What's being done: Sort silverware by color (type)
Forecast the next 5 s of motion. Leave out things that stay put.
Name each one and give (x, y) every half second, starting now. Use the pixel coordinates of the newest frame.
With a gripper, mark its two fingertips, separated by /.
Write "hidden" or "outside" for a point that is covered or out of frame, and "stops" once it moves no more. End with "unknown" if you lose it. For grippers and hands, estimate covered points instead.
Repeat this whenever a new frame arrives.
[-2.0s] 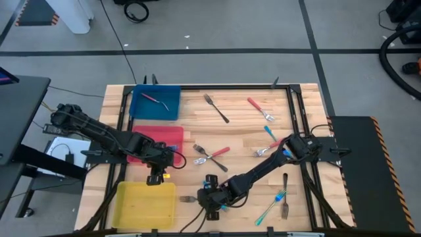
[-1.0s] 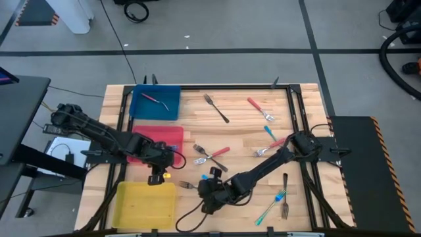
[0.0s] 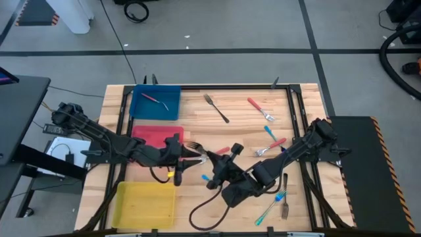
black metal fork: (207, 153) (205, 151) (204, 149) (204, 150) (203, 150) (197, 156) (169, 175) (141, 182) hidden hidden (152, 196)
robot's left gripper: (201, 155)/(202, 160) (204, 141)/(205, 145) (205, 145)/(205, 150) (206, 139)/(207, 144) (206, 142)/(206, 143) (200, 147)/(200, 147) (172, 179)/(172, 179) (145, 182)/(145, 182) (142, 184)/(142, 186) (146, 183)/(146, 188) (160, 165)/(159, 170)
robot's right gripper: (208, 152)/(208, 152) (208, 148)/(208, 148) (208, 148)/(208, 147) (206, 149)/(207, 149) (204, 150)/(204, 150) (203, 154)/(205, 150) (210, 153)/(212, 149) (213, 143)/(215, 139) (213, 140)/(216, 137) (214, 136)/(216, 133) (214, 117)/(215, 114)

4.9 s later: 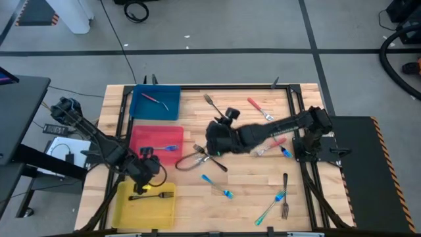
large pink-handled fork: (261, 109) (261, 109) (261, 109) (261, 109) (261, 109) (261, 109) (261, 109) (262, 109) (262, 109) (261, 109) (249, 106)
robot's left gripper: (157, 171)/(156, 176) (166, 145)/(166, 150) (166, 134)/(167, 139) (169, 120)/(171, 124) (166, 108)/(168, 111) (171, 104)/(173, 107) stops
robot's right gripper: (214, 120)/(216, 117) (216, 110)/(217, 106) (218, 112)/(220, 109) (220, 98)/(221, 95) (220, 84)/(222, 81) (239, 89)/(241, 85) (255, 101)/(257, 98) (260, 110)/(262, 107) (261, 113)/(263, 109) (261, 112)/(262, 110) (251, 107)/(252, 106)

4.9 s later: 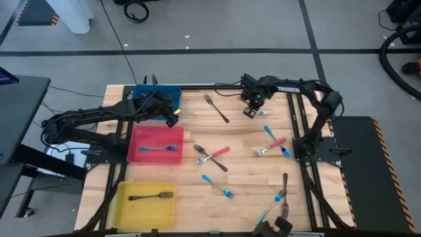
large pink-handled fork: (254, 107) (232, 102) (218, 111) (216, 120) (214, 124) (212, 126) (210, 123) (205, 120) (203, 122) (200, 115) (197, 108)
robot's left gripper: (172, 103)/(175, 106) (182, 104)/(184, 108) (196, 106)/(197, 111) (198, 109)/(198, 114) (206, 114)/(205, 119) (211, 118)/(209, 123) (211, 114)/(209, 119) (208, 119)/(205, 123) (209, 123)/(207, 127) (209, 118)/(208, 119) (205, 109)/(205, 109)
robot's right gripper: (253, 108)/(254, 107) (231, 105)/(232, 104) (216, 113)/(215, 111) (214, 124)/(213, 122) (214, 128)/(213, 126) (210, 129)/(209, 127) (211, 128)/(210, 127) (210, 123)/(209, 121) (206, 122)/(205, 120) (206, 120)/(205, 118) (205, 113)/(204, 108)

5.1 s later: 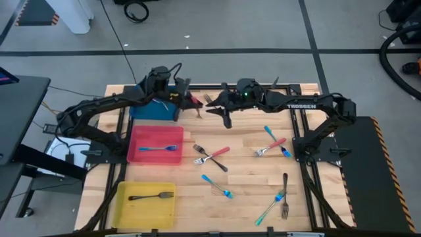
large pink-handled fork: (197, 107) hidden hidden hidden (156, 101) (155, 104) stops
robot's left gripper: (202, 105)/(202, 106) (179, 86)/(179, 87) (160, 86)/(160, 87) (161, 93)/(162, 95) (165, 95)/(167, 98) (173, 98)/(175, 103) (183, 110)/(184, 115) (191, 127)/(191, 132) (200, 138)/(201, 144) (204, 146)/(204, 152) (204, 147)/(204, 152)
robot's right gripper: (206, 111)/(206, 106) (209, 113)/(209, 108) (210, 113)/(210, 109) (211, 115)/(211, 110) (212, 116)/(212, 111) (217, 125)/(217, 120) (228, 129)/(229, 125) (224, 140)/(225, 136) (220, 149)/(219, 144) (236, 159)/(236, 155) (249, 184)/(250, 180)

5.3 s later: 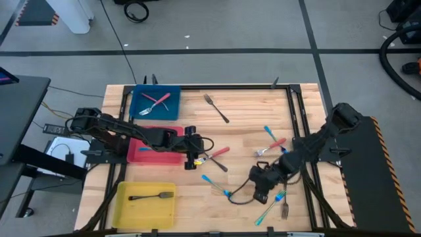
black metal fork: (285, 196) (285, 196) (285, 196) (285, 196) (285, 196) (285, 196) (282, 194) hidden hidden hidden (230, 159)
robot's left gripper: (204, 146)/(204, 152) (204, 146)/(204, 152) (204, 146)/(204, 152) (204, 146)/(204, 152) (204, 146)/(204, 152) (204, 146)/(204, 152) (204, 146)/(204, 152) (204, 147)/(204, 152) (208, 146)/(208, 152) (217, 156)/(217, 162) (222, 154)/(221, 160)
robot's right gripper: (256, 194)/(257, 190) (269, 207)/(271, 204) (278, 203)/(281, 200) (283, 198)/(287, 197) (284, 202)/(288, 200) (285, 202)/(289, 200) (292, 197)/(293, 196) (309, 186)/(309, 186) (289, 177)/(289, 177) (253, 166)/(253, 165) (227, 162)/(228, 162)

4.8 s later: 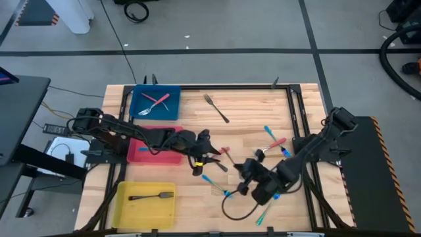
black metal fork: (234, 163) (224, 154) (220, 145) hidden hidden hidden hidden hidden hidden (145, 204) (145, 204)
robot's left gripper: (221, 155)/(220, 161) (223, 150)/(222, 157) (222, 144)/(222, 144) (219, 137)/(219, 137) (209, 135)/(209, 135) (184, 149)/(184, 149) (160, 175)/(159, 175) (146, 189)/(146, 189) (141, 201)/(141, 202) (144, 197)/(144, 201) (150, 181)/(149, 186)
robot's right gripper: (234, 165)/(235, 165) (222, 158)/(222, 157) (221, 147)/(222, 147) (220, 141)/(221, 138) (219, 141)/(221, 136) (222, 136)/(224, 130) (223, 132)/(225, 127) (223, 135)/(225, 130) (222, 135)/(225, 130) (222, 135)/(225, 130) (223, 141)/(225, 136)

